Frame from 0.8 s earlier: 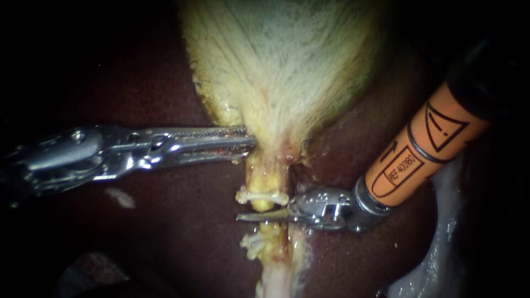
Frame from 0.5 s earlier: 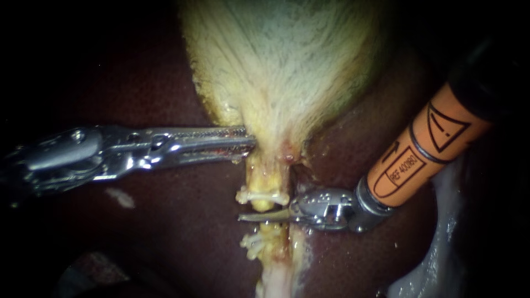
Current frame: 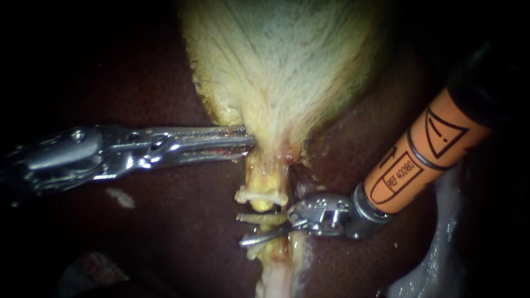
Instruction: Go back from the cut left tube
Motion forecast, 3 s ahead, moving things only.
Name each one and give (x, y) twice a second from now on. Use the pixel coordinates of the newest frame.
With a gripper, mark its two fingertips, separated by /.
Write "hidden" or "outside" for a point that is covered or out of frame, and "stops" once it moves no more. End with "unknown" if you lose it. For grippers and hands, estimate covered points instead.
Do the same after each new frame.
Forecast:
left gripper: (267, 132)/(267, 148) (266, 131)/(266, 147) (265, 130)/(265, 147) (265, 130)/(265, 147) (270, 141)/(270, 158) (275, 154)/(277, 170) (276, 155)/(277, 170)
right gripper: (236, 217)/(240, 244) (233, 222)/(239, 258) (276, 199)/(284, 240) (320, 176)/(330, 220) (332, 170)/(341, 216) (332, 167)/(340, 213) (331, 164)/(339, 209)

